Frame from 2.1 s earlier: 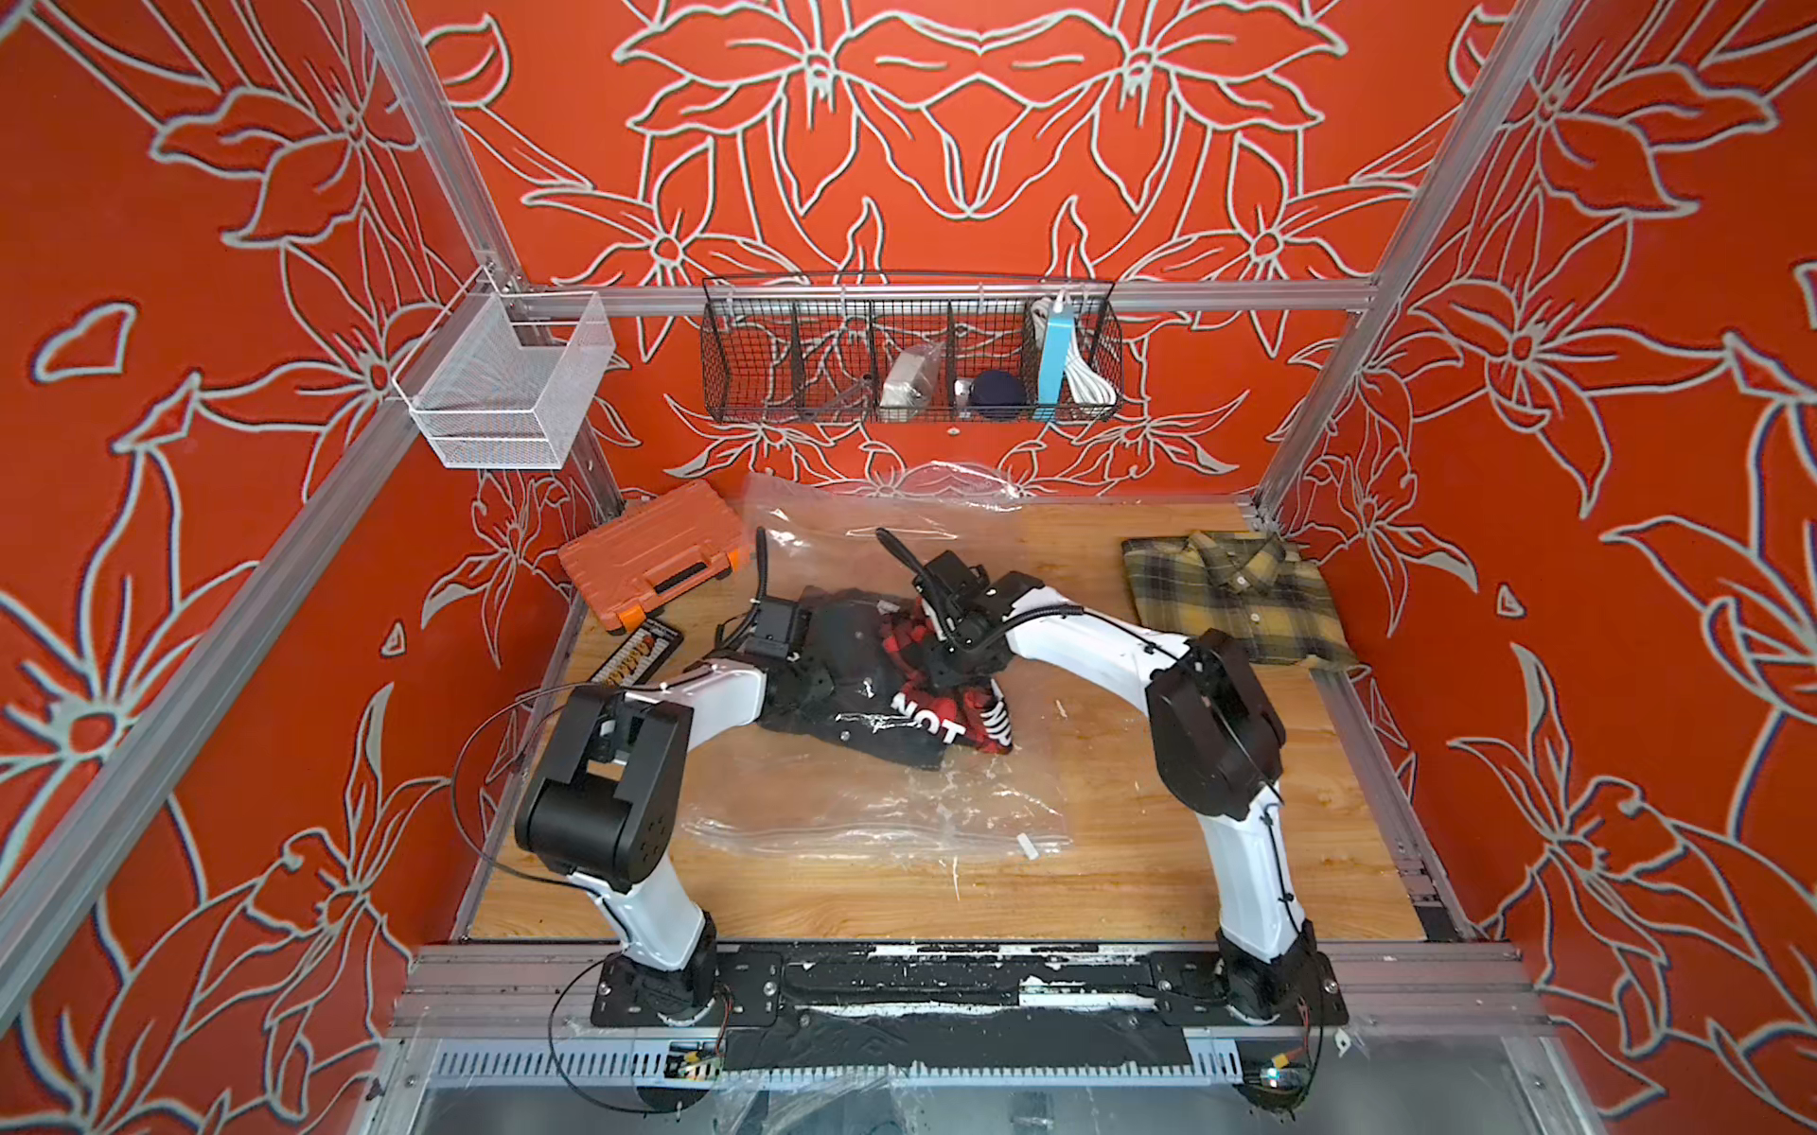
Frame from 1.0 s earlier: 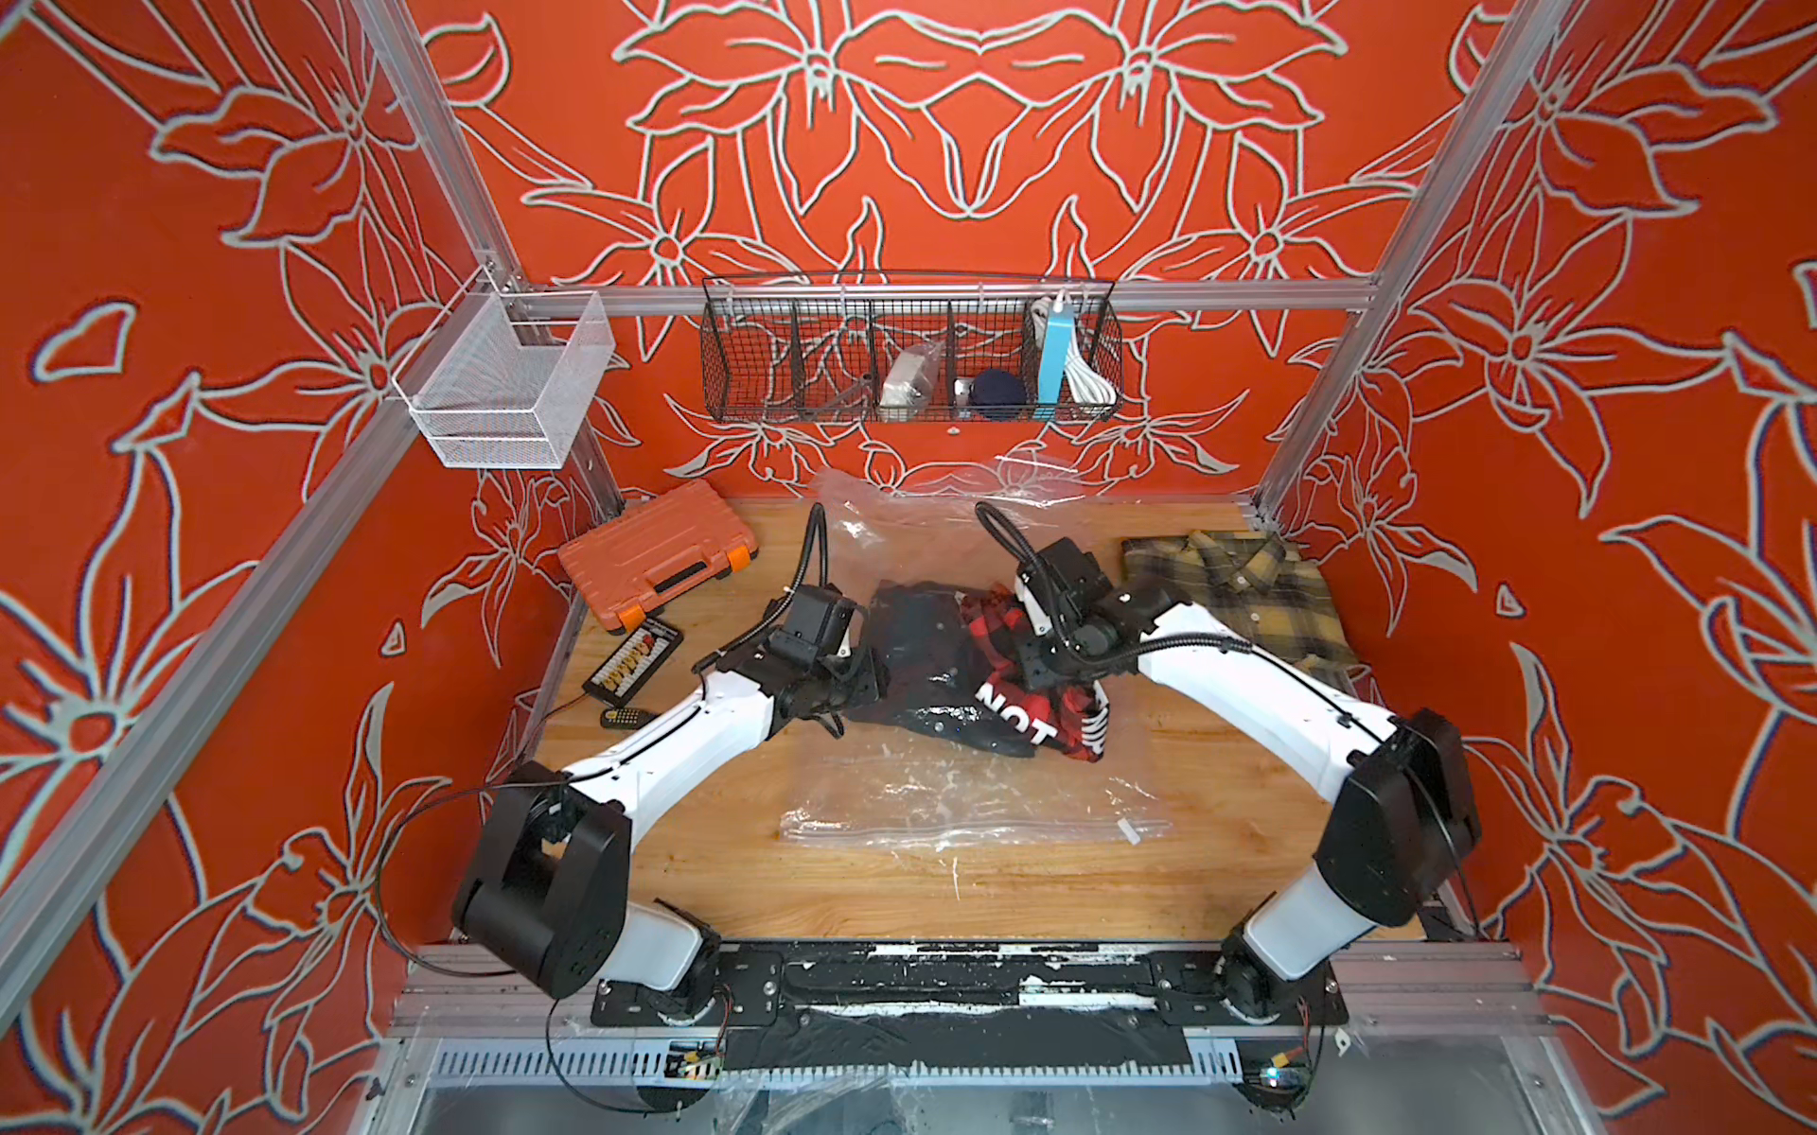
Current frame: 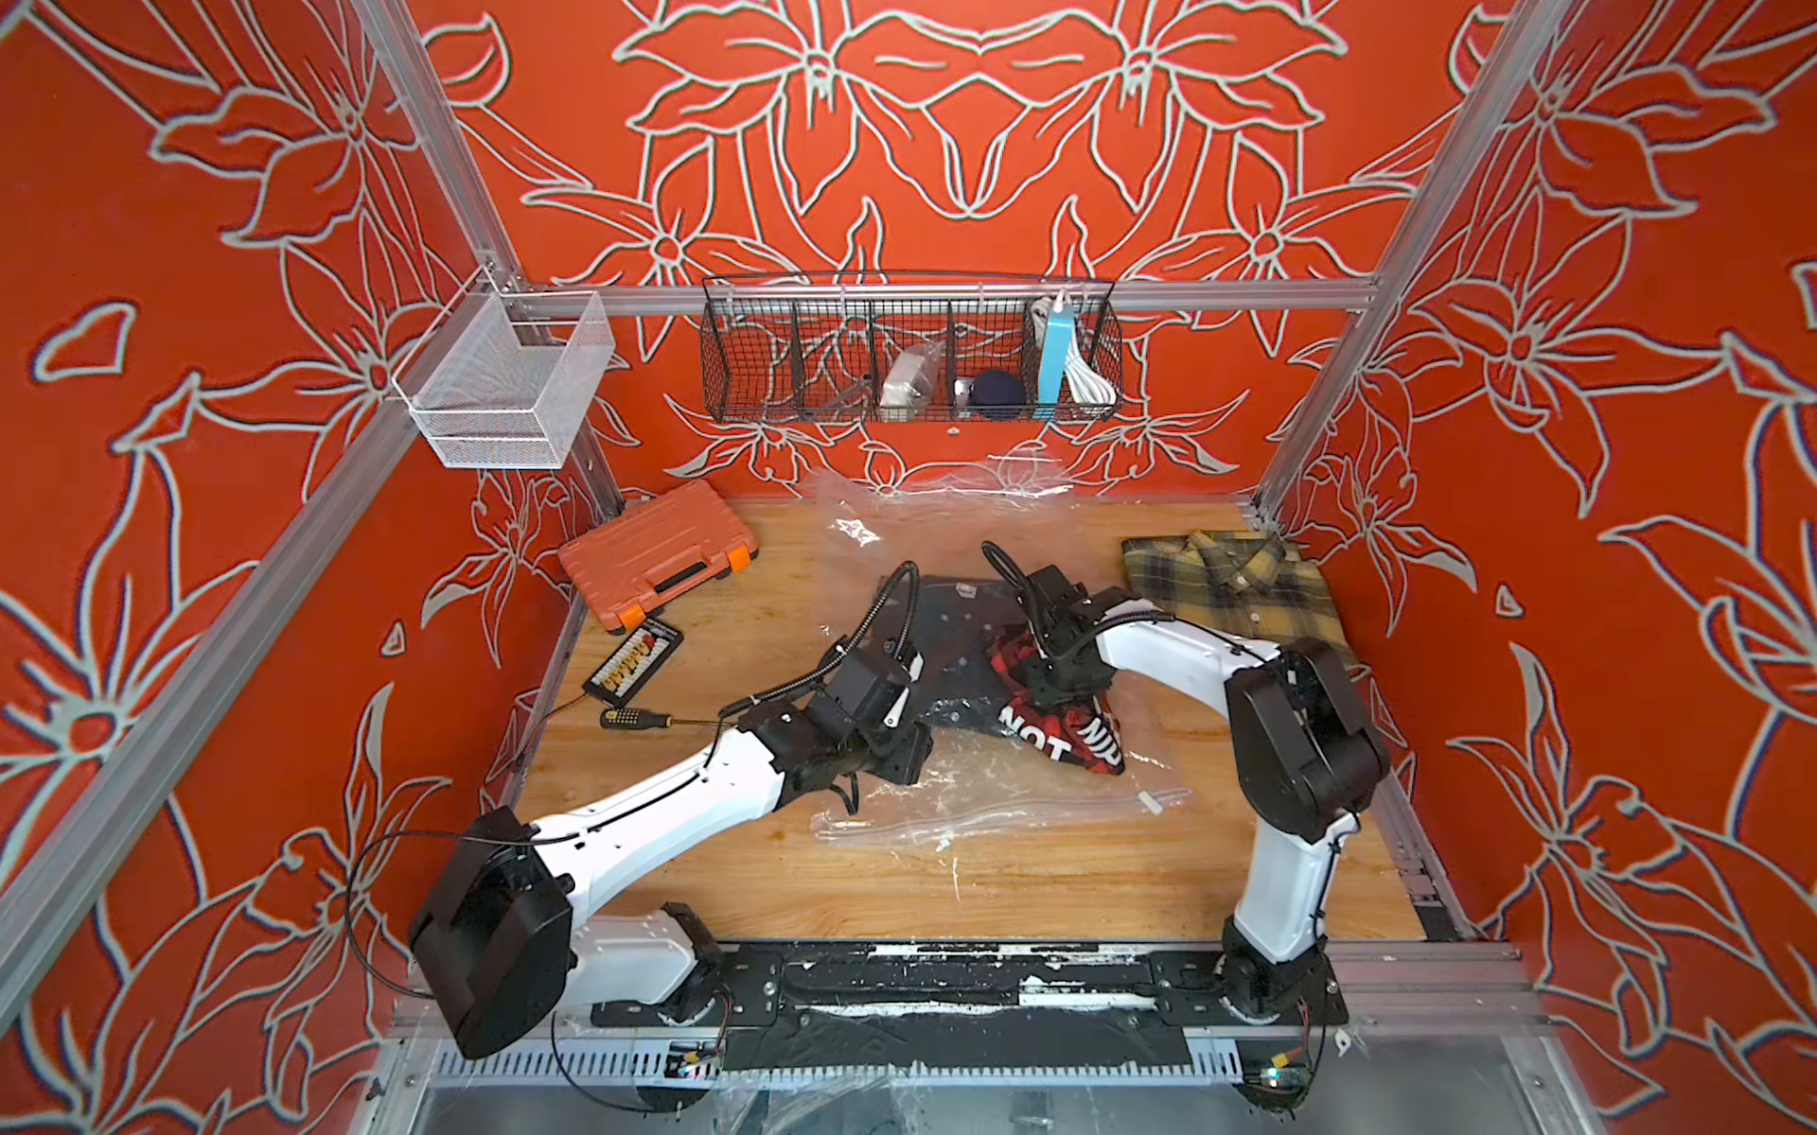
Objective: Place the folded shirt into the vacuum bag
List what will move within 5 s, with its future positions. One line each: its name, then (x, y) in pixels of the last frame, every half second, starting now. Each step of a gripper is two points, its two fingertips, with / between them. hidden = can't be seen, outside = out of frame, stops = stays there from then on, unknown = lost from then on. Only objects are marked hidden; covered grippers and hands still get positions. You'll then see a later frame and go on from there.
red plaid shirt with white lettering: (1053, 701) (1087, 706) (1111, 719) (1115, 726) (1120, 729) (1138, 741) (1087, 795) (1060, 808) (1048, 810) (1036, 792) (1023, 759)
clear plastic vacuum bag: (980, 667) (981, 663) (982, 661) (982, 661) (982, 661) (975, 656) (961, 633) stops
robot's left gripper: (891, 732)/(930, 746) (920, 776)/(958, 810) (941, 796)/(972, 841) (955, 780)/(975, 821) (930, 776)/(948, 807) (960, 764)/(960, 764) (984, 685)/(984, 685) (1005, 658)/(1005, 658) (1008, 658)/(1008, 658) (991, 674)/(991, 674) (1024, 678)/(1024, 678)
robot's right gripper: (1051, 696)/(1061, 694) (1075, 676)/(1085, 675) (1105, 706)/(1115, 706) (1109, 716)/(1119, 717) (1119, 720)/(1129, 720) (1129, 719)/(1139, 720) (1067, 800)/(1077, 798) (1052, 811)/(1062, 809) (1019, 796)/(1028, 793) (1028, 761)/(1037, 760) (1005, 734)/(1014, 732)

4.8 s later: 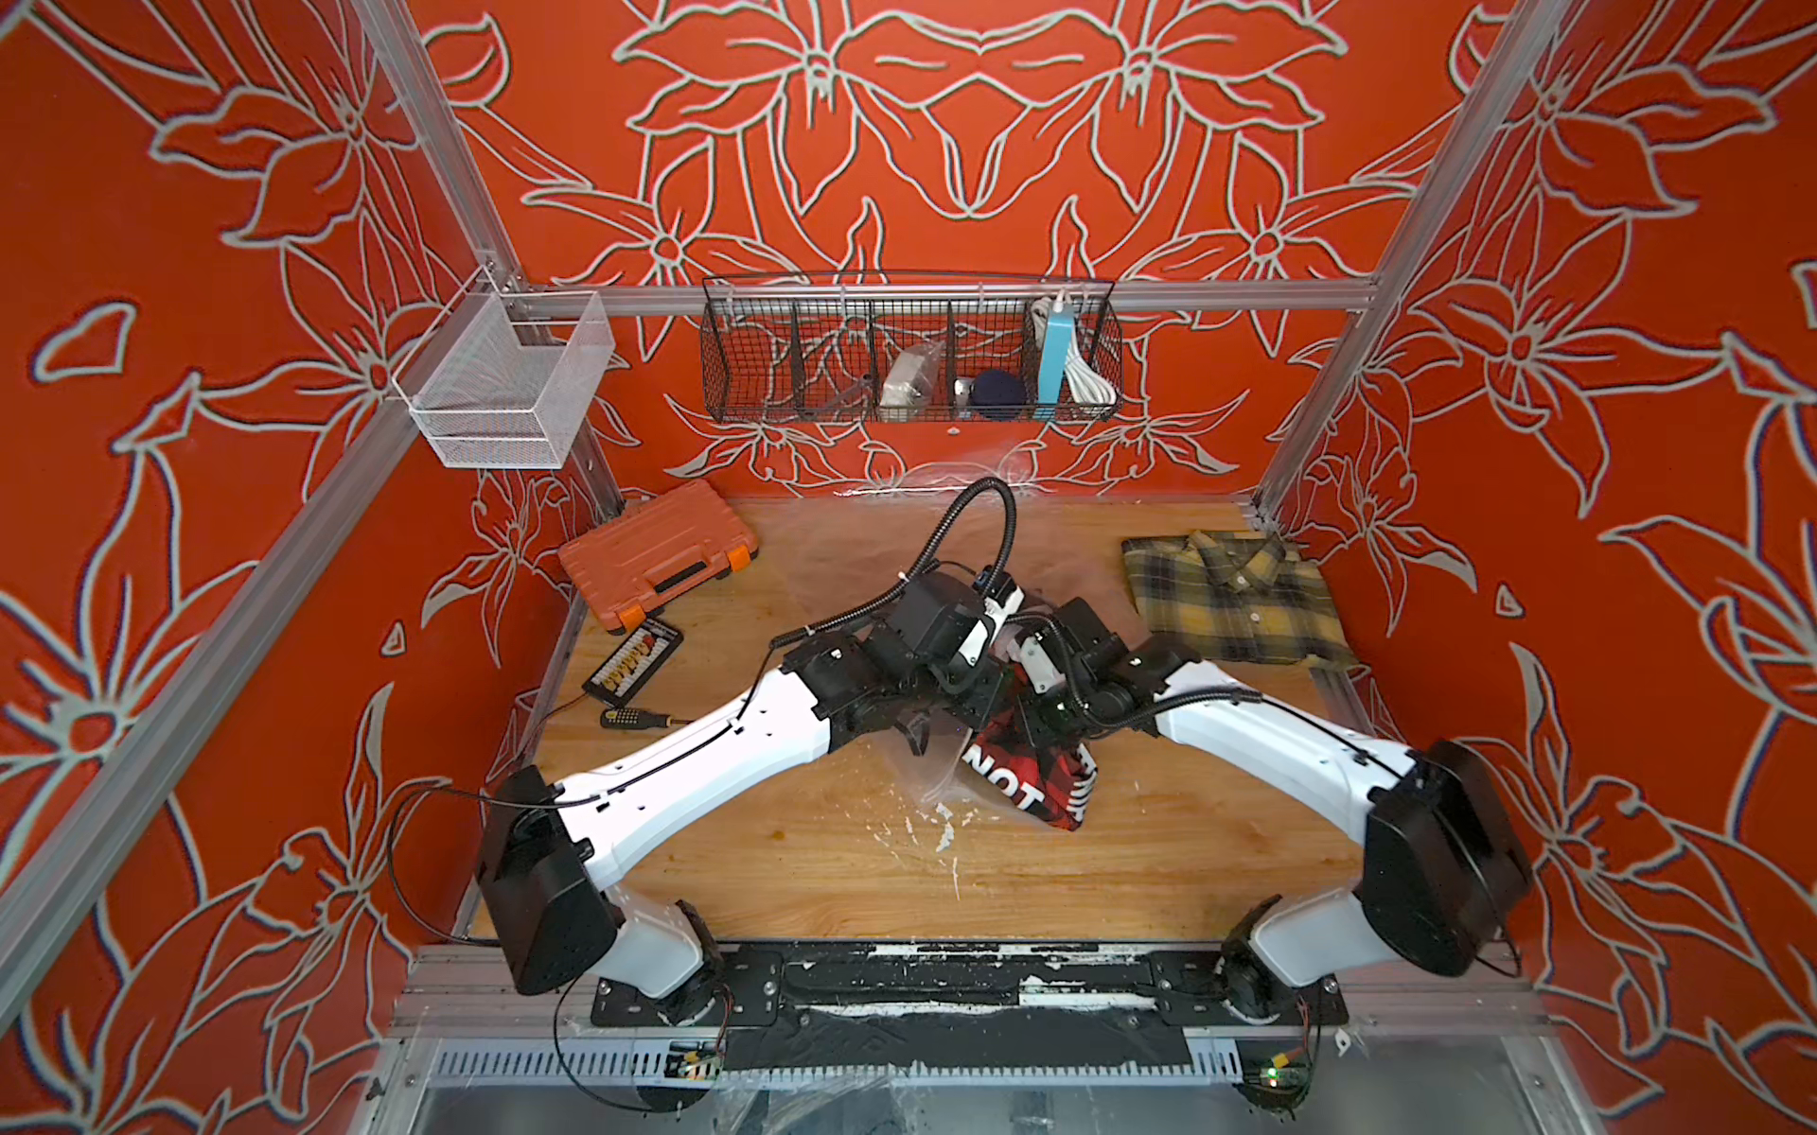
red plaid shirt with white lettering: (1028, 763) (1018, 751) (1008, 738) (996, 735) (1006, 730) (1022, 734) (1029, 735) (1018, 728) (987, 700) (951, 640) (940, 630)
dark gray folded shirt: (965, 644) (965, 646) (965, 650) (965, 650) (965, 650) (965, 646) (965, 641) (964, 640) (957, 632) (940, 609) (933, 602)
robot's left gripper: (1007, 679)/(1007, 679) (1029, 682)/(1029, 682) (1024, 695)/(1024, 695) (1016, 699)/(1016, 699) (1007, 703)/(1007, 703) (1016, 708)/(1016, 708) (1020, 717)/(1020, 717) (1050, 717)/(1050, 717) (1060, 717)/(1060, 717) stops
robot's right gripper: (1011, 731)/(1019, 729) (997, 714)/(1006, 712) (993, 707)/(1002, 705) (964, 712)/(1017, 700) (1021, 716)/(1079, 704) (1094, 708)/(1122, 708) (1088, 725)/(1131, 734) (1045, 760)/(1079, 787) (1049, 749)/(1052, 753) (1003, 632)/(1004, 632) (1003, 660)/(1008, 663)

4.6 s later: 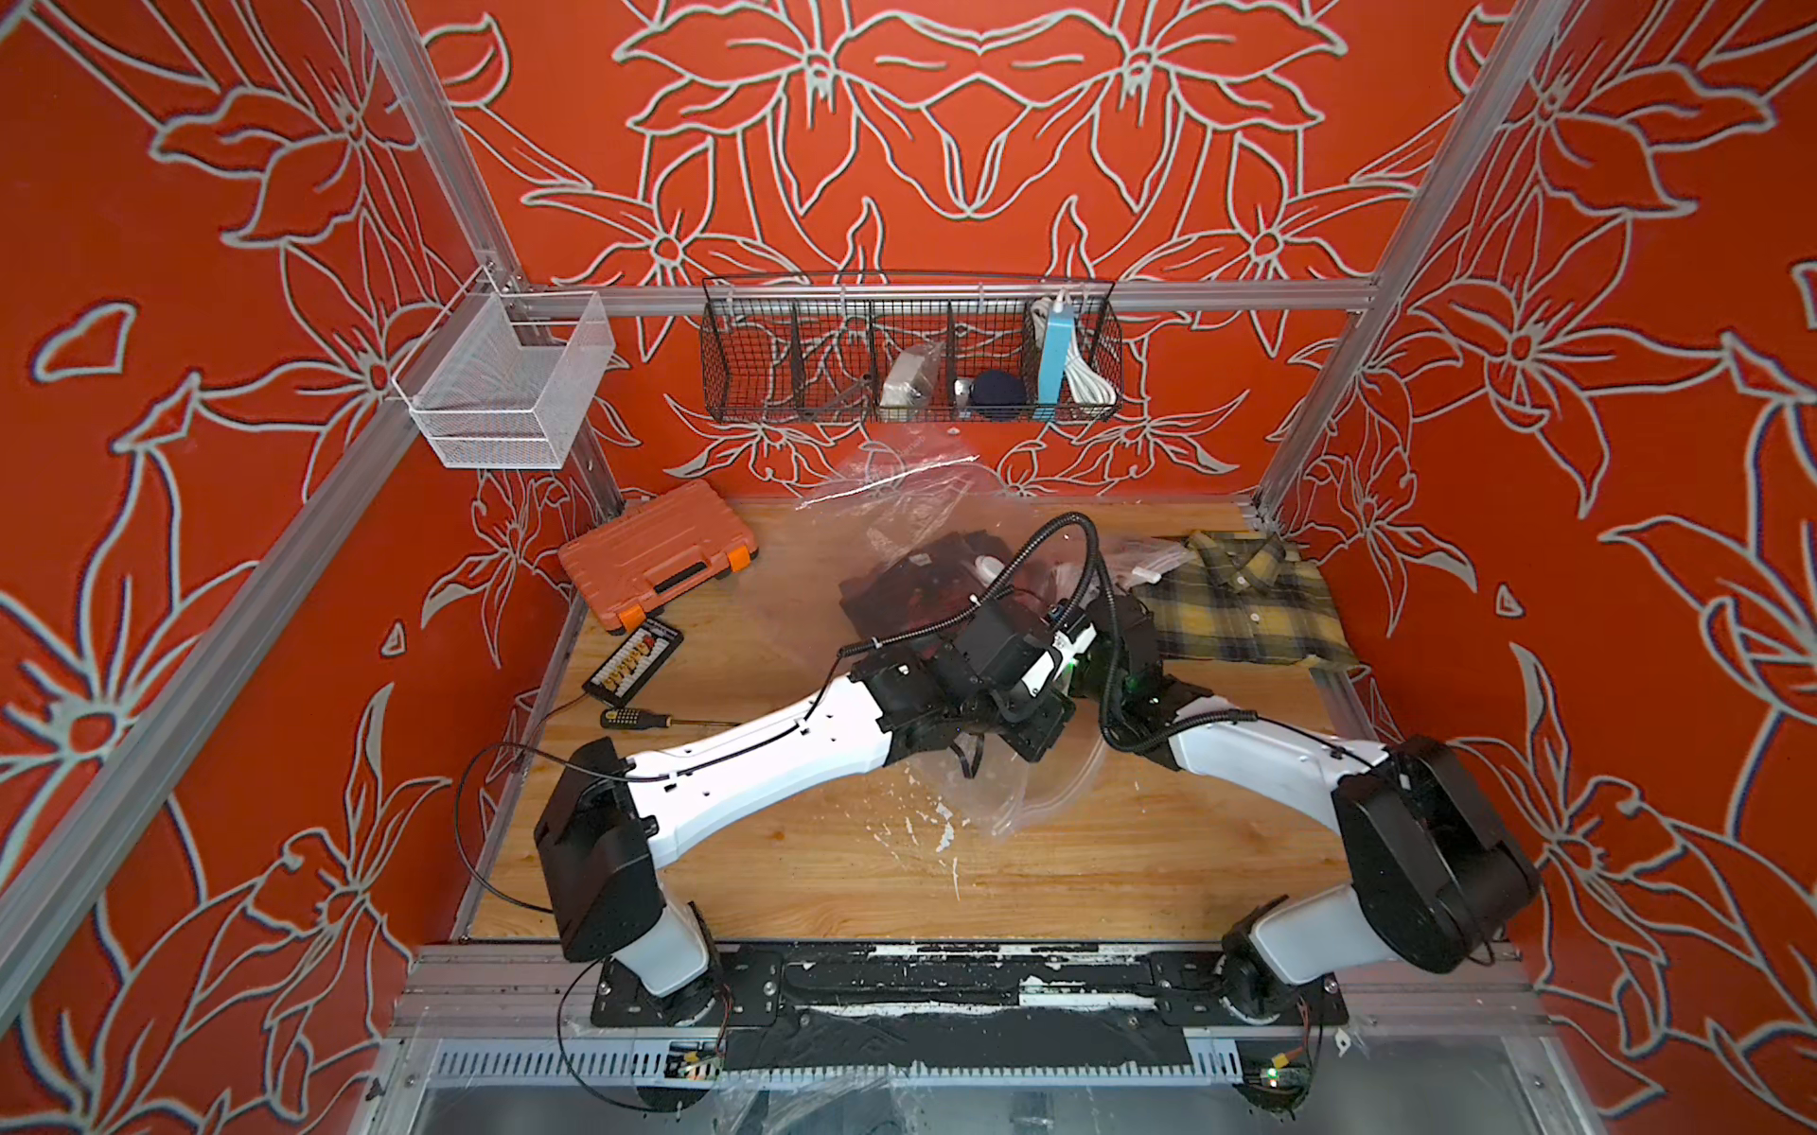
dark gray folded shirt: (937, 604) (932, 602) (927, 599) (918, 588) stops
robot's left gripper: (1067, 712)/(1067, 712) (1069, 717)/(1069, 717) (1071, 719)/(1071, 719) (1079, 728)/(1079, 728) (1076, 713)/(1076, 713) (1083, 743)/(1083, 743) (1081, 741)/(1081, 741) (1059, 737)/(1059, 737) (1040, 743)/(1040, 743) (1001, 793)/(1030, 810) (945, 727)/(976, 732)
robot's right gripper: (1001, 624)/(1002, 624) (1001, 658)/(1012, 665) (1011, 691)/(1035, 715) (988, 681)/(994, 688) (966, 634)/(968, 636) (987, 653)/(1009, 680) (981, 644)/(1000, 666) (1015, 706)/(1041, 733) (1092, 704)/(1131, 721) (1059, 657)/(1100, 658) (1022, 658)/(1057, 660)

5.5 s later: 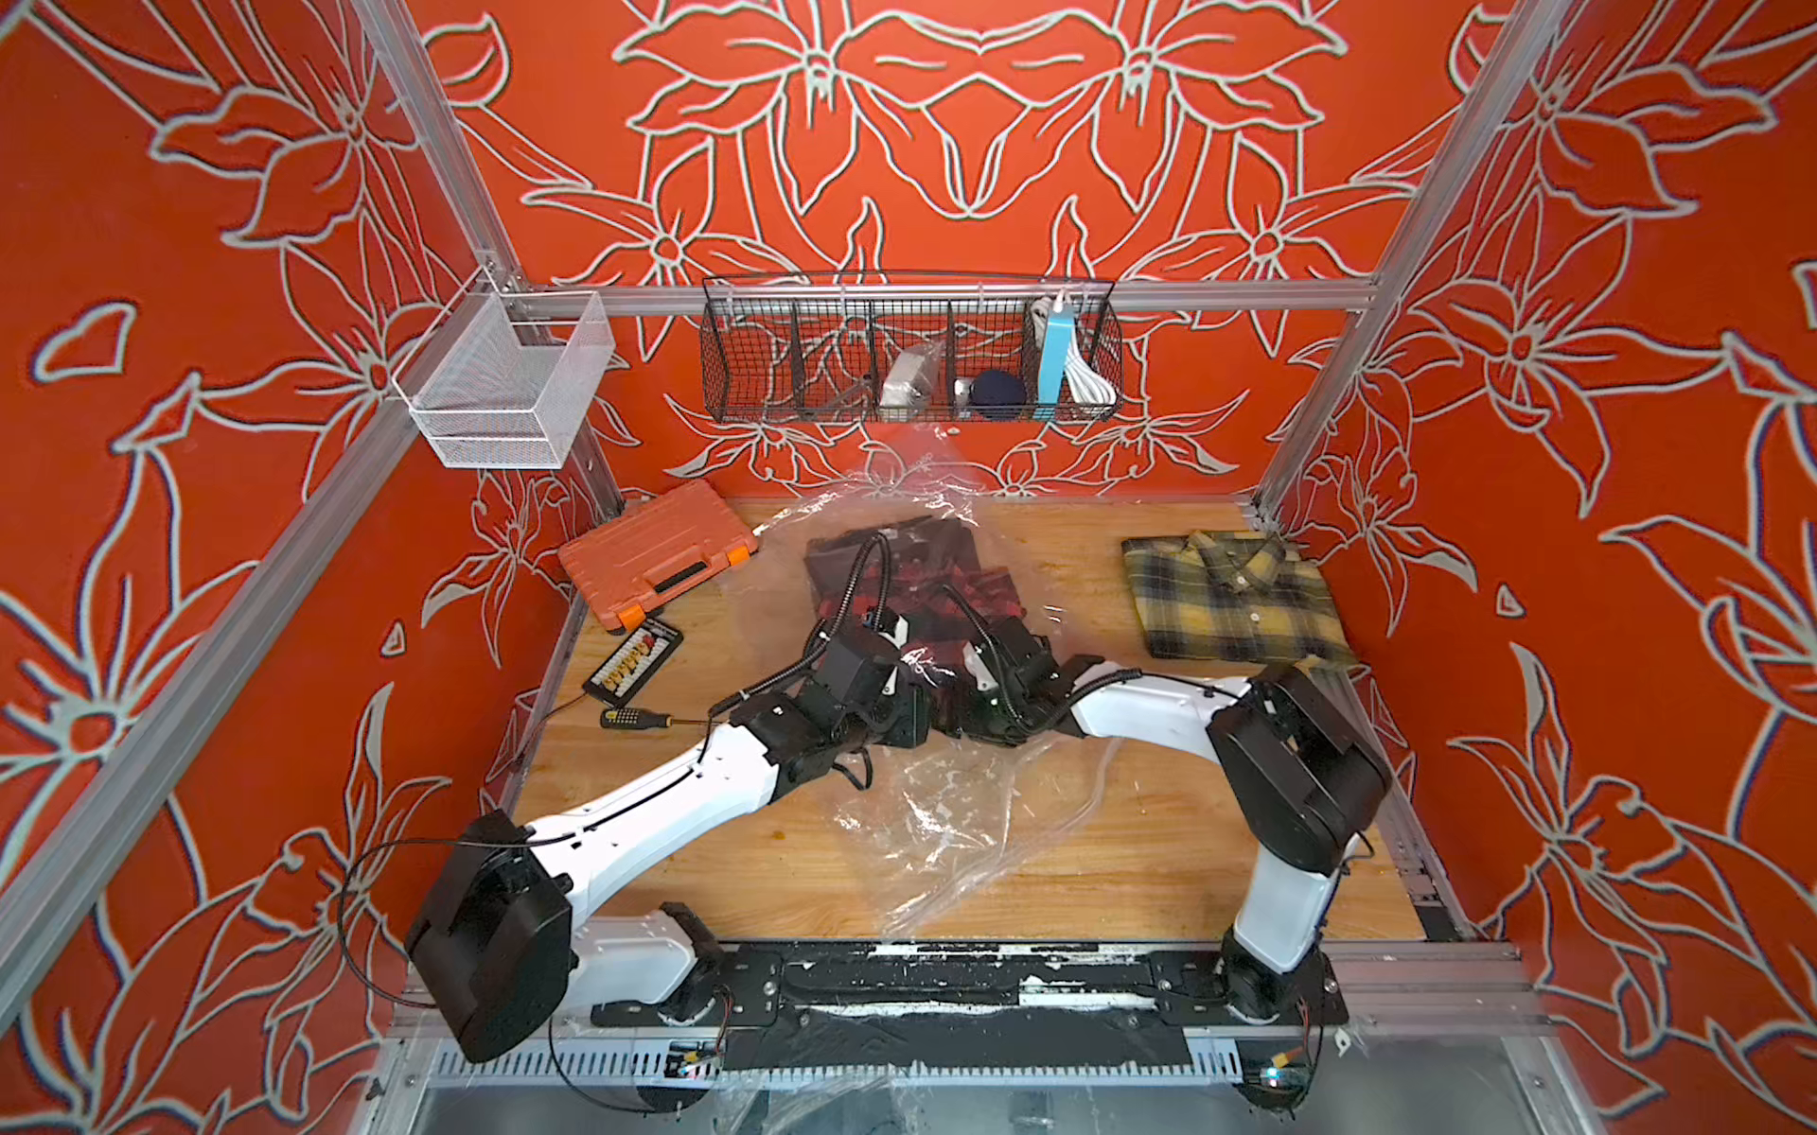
yellow plaid folded shirt: (1232, 599) (1232, 599) (1232, 599) (1232, 599) (1231, 599) (1228, 599) (1214, 609) (1179, 638) (1136, 676) (1107, 701) (1108, 695)
robot's left gripper: (902, 700)/(934, 702) (906, 702)/(939, 705) (936, 724)/(968, 731) (938, 721)/(970, 729) (939, 721)/(971, 728) (942, 724)/(974, 731) (945, 721)/(977, 729) (994, 748)/(1025, 755) (1014, 755)/(1043, 763) (948, 716)/(977, 715) (958, 694)/(992, 694)
robot's right gripper: (933, 723)/(965, 730) (1036, 648)/(1079, 656) (1087, 658)/(1134, 674) (1026, 708)/(1066, 723) (1127, 618)/(1187, 632) (1146, 637)/(1194, 646) (1144, 644)/(1146, 645) (1108, 657)/(1110, 659) (1087, 703)/(1089, 705) (1021, 748)/(1024, 749) (1040, 695)/(1079, 709)

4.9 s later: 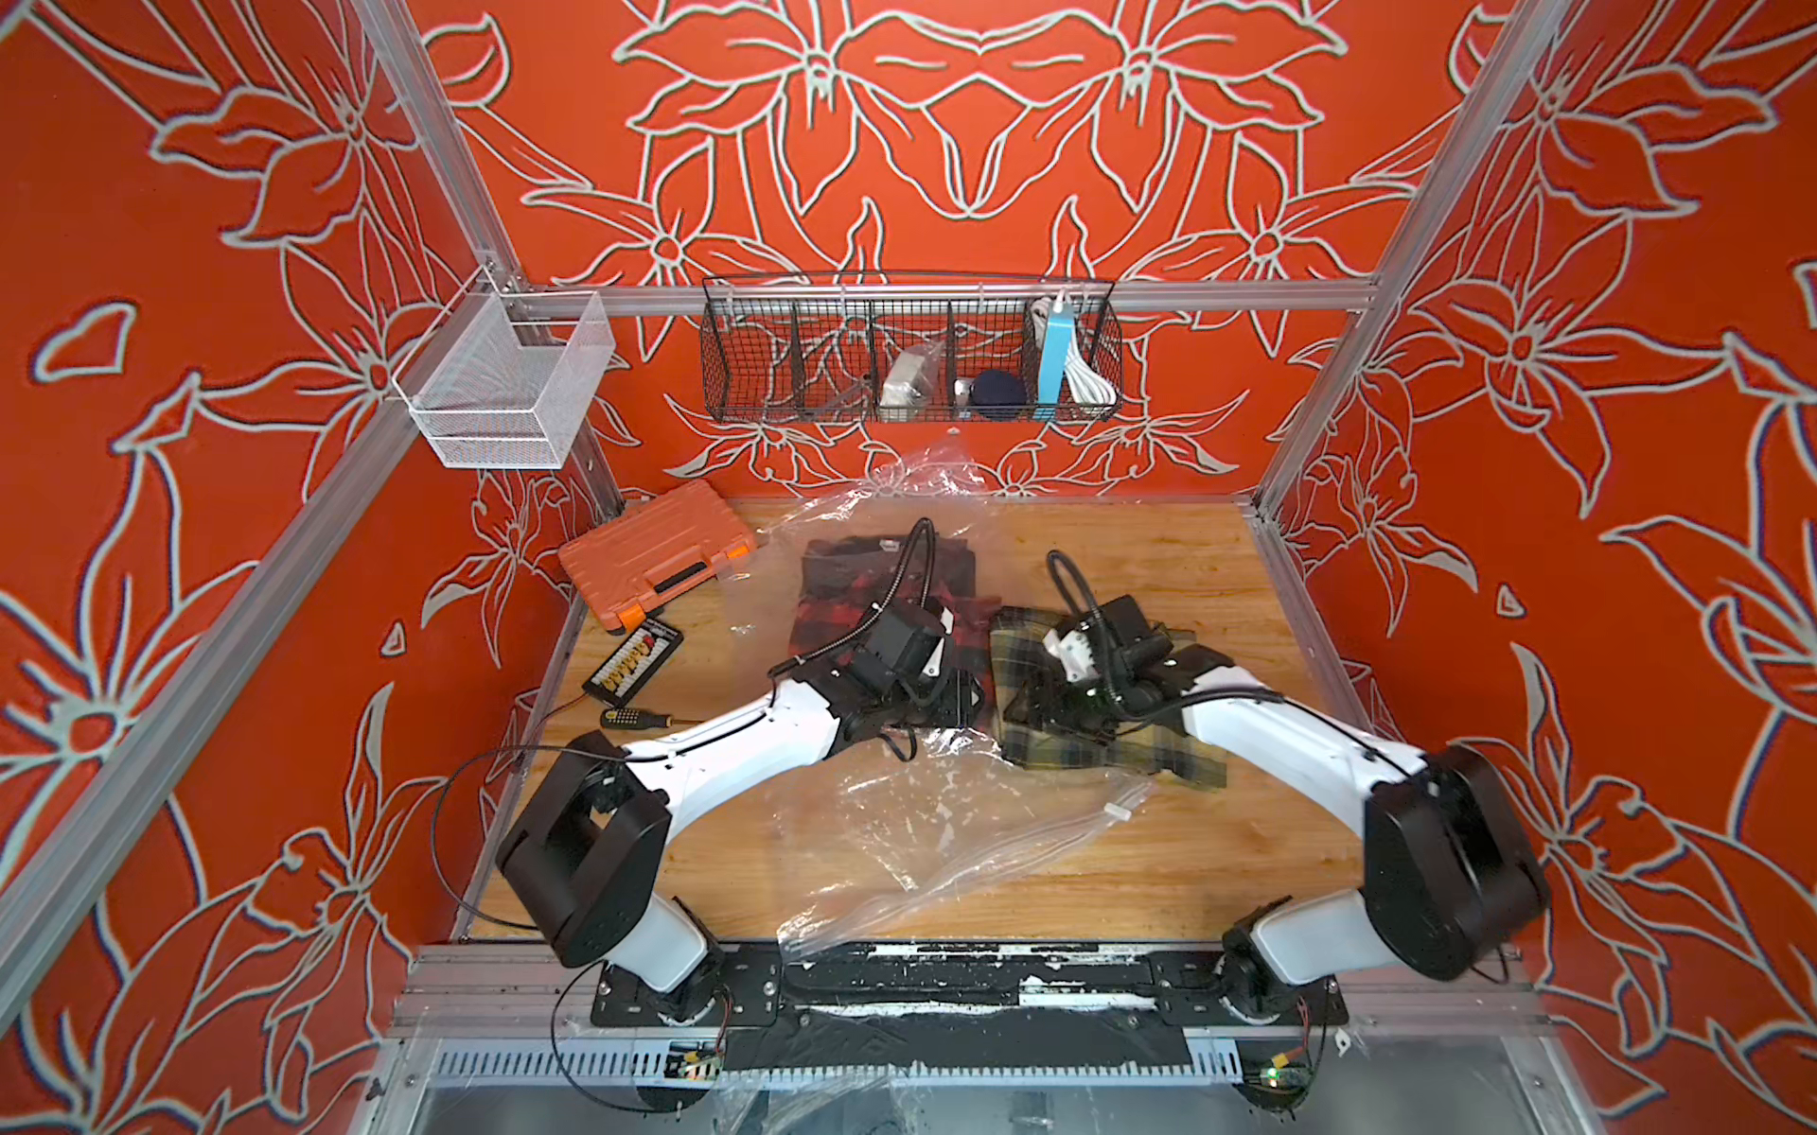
yellow plaid folded shirt: (1107, 695) (1110, 695) (1110, 693) (1107, 687) (1103, 681) (1099, 675) (1094, 673) (1087, 667) (1067, 673) (1046, 680) (1048, 680)
robot's left gripper: (952, 700)/(984, 699) (986, 684)/(1022, 687) (1004, 680)/(1019, 683) (1013, 660)/(1013, 660) (984, 667)/(996, 668) (992, 662)/(1020, 668) (1049, 696)/(1073, 701) (1009, 693)/(1033, 696) (1000, 690)/(1021, 690) (956, 692)/(977, 688) (918, 705)/(942, 702)
robot's right gripper: (1006, 717)/(1044, 729) (1167, 674)/(1230, 705) (1172, 690)/(1218, 714) (1184, 642)/(1184, 642) (1165, 669)/(1203, 693) (1166, 688)/(1211, 722) (1159, 700)/(1181, 717) (1157, 667)/(1162, 667) (1090, 656)/(1094, 656) (1031, 682)/(1043, 682) (993, 709)/(1053, 694)

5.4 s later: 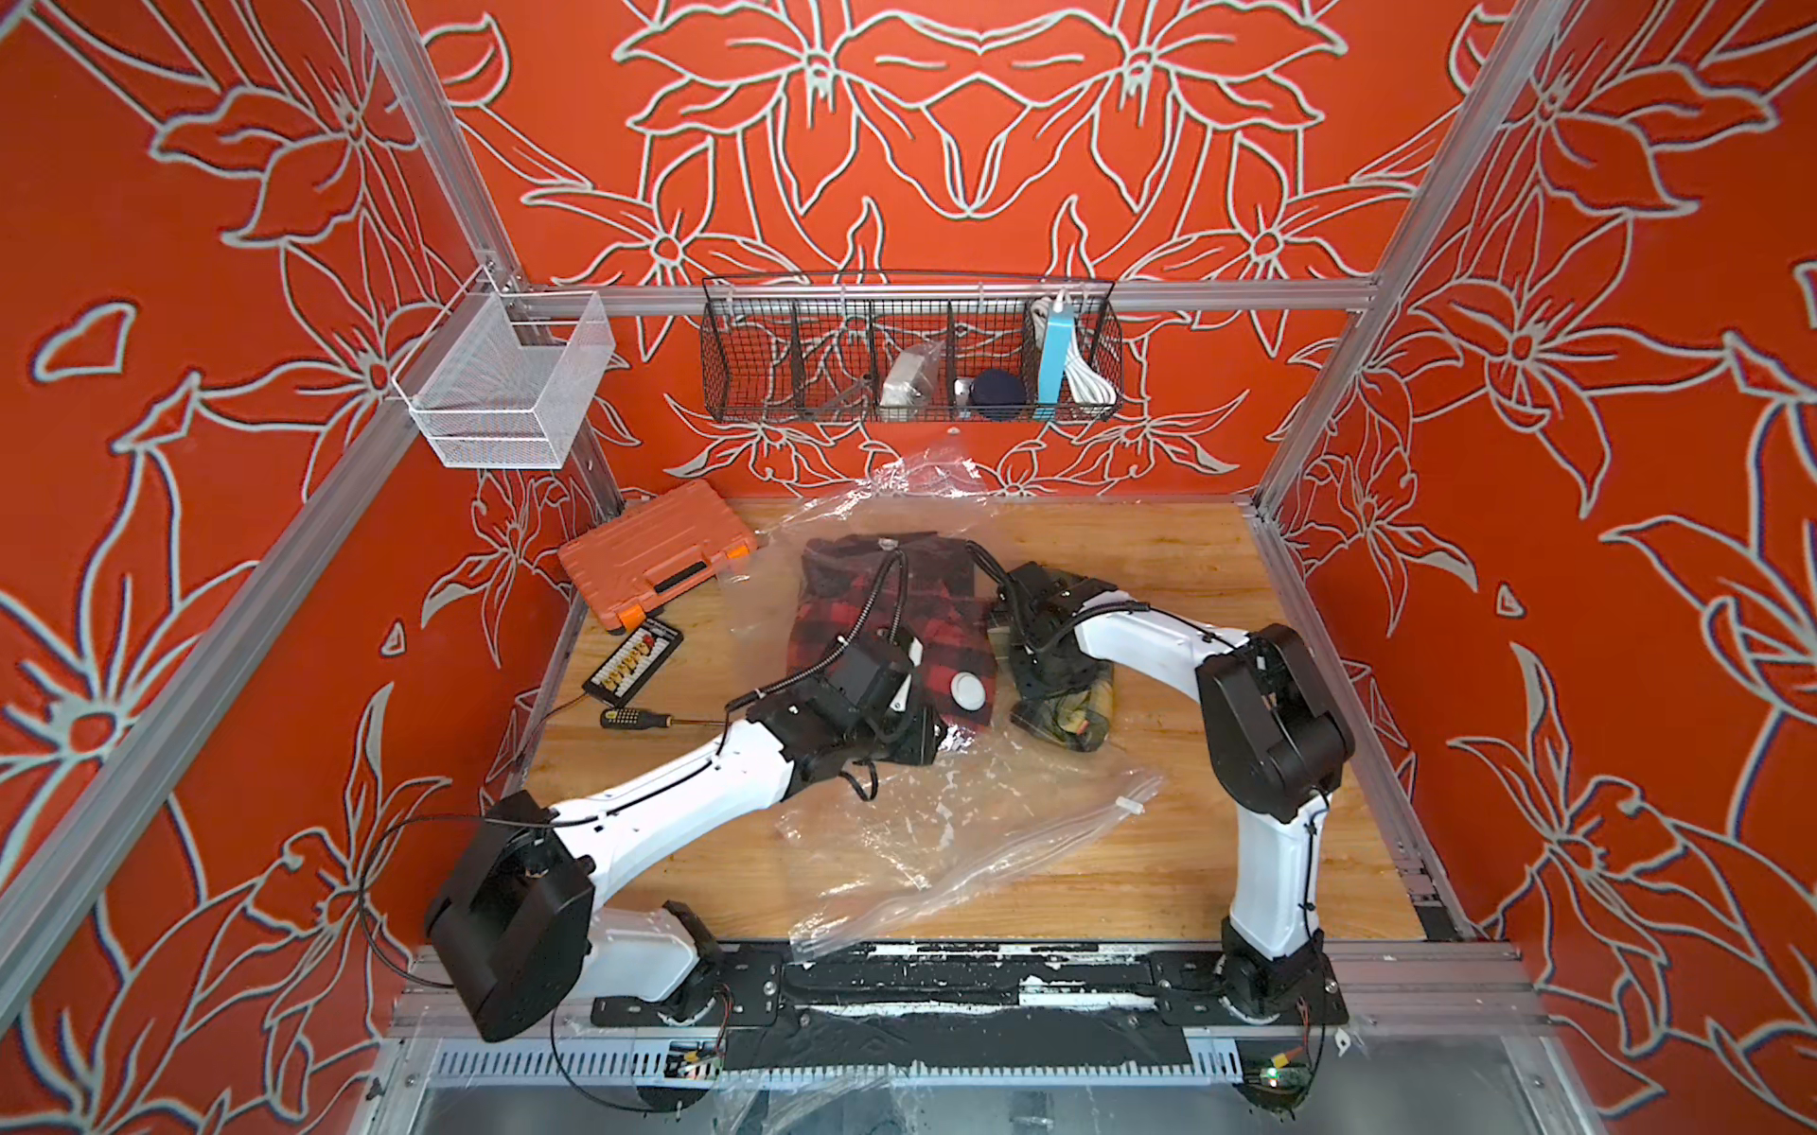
red plaid shirt with white lettering: (891, 653) (896, 654) (900, 655) (900, 655) (899, 655) (897, 652) (902, 648) (909, 644) (917, 640) (943, 622) (960, 610)
dark gray folded shirt: (883, 607) (886, 606) (889, 604) (889, 604) (889, 604) (889, 604) (891, 603) (895, 601) (898, 599) (926, 583) (943, 573)
clear plastic vacuum bag: (926, 692) (929, 691) (931, 690) (931, 690) (931, 688) (929, 680) (932, 675) (939, 675) (946, 675) (969, 657) (982, 647)
yellow plaid folded shirt: (1053, 678) (1074, 662) (1093, 650) (1092, 674) (1068, 712) (1058, 683) (1055, 663) (1048, 667) (1042, 671) (1052, 659) (1059, 647)
robot's left gripper: (915, 729)/(946, 732) (964, 828)/(1006, 869) (951, 837)/(980, 880) (954, 821)/(966, 838) (953, 814)/(967, 829) (922, 789)/(930, 795) (936, 758)/(941, 761) (856, 717)/(885, 718) (846, 708)/(880, 701) (904, 660)/(934, 653) (908, 658)/(939, 652)
robot's right gripper: (1035, 695)/(1058, 689) (1076, 659)/(1085, 659) (1092, 657)/(1100, 657) (1108, 690)/(1117, 690) (1063, 720)/(1071, 721) (1053, 685)/(1061, 685) (1068, 649)/(1077, 649) (1030, 701)/(1038, 701) (1029, 689)/(1037, 690) (1054, 659)/(1061, 661) (1042, 653)/(1049, 656)

